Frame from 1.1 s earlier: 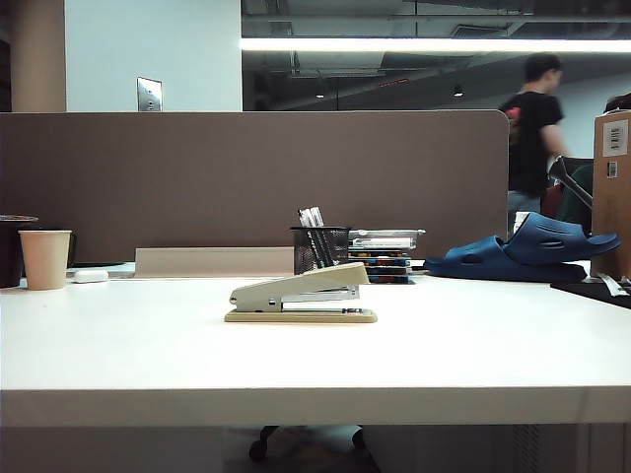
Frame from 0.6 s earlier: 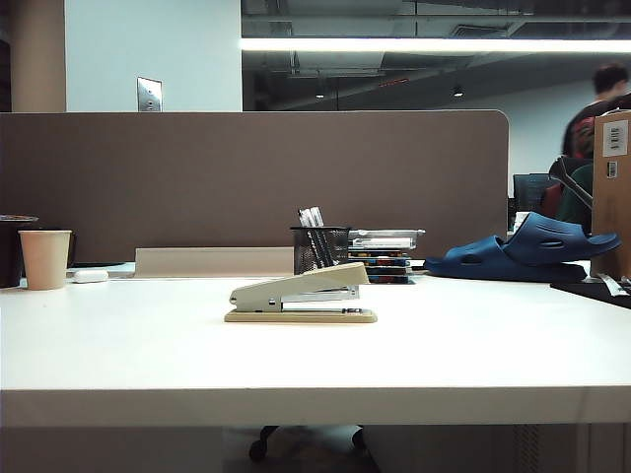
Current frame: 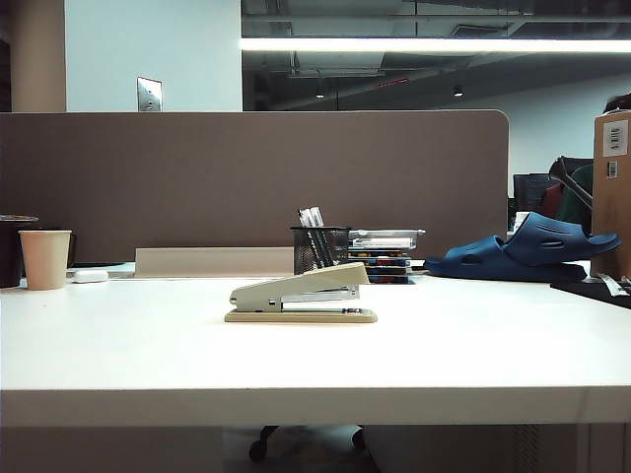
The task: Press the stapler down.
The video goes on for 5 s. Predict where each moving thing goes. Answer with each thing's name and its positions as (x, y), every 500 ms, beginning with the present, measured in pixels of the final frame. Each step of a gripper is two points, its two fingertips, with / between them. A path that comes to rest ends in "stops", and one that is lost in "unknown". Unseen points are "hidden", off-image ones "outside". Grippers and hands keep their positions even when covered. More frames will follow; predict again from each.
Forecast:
robot's right gripper: outside outside outside outside outside (391, 136)/(391, 136) (339, 241)/(339, 241) (345, 260)/(345, 260) (352, 269)/(352, 269) (350, 278)/(350, 278) (353, 280)/(353, 280)

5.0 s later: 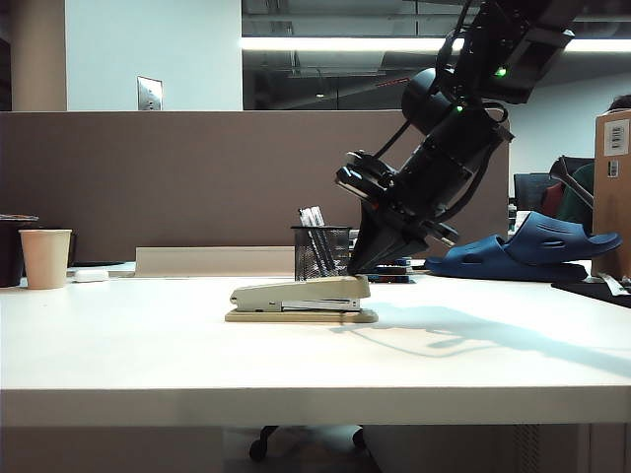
robot's right gripper: (353, 280)/(353, 280) (351, 283)/(351, 283) (351, 282)/(351, 282) (358, 270)/(358, 270) (365, 184)/(365, 184) (460, 35)/(460, 35) outside outside outside outside outside

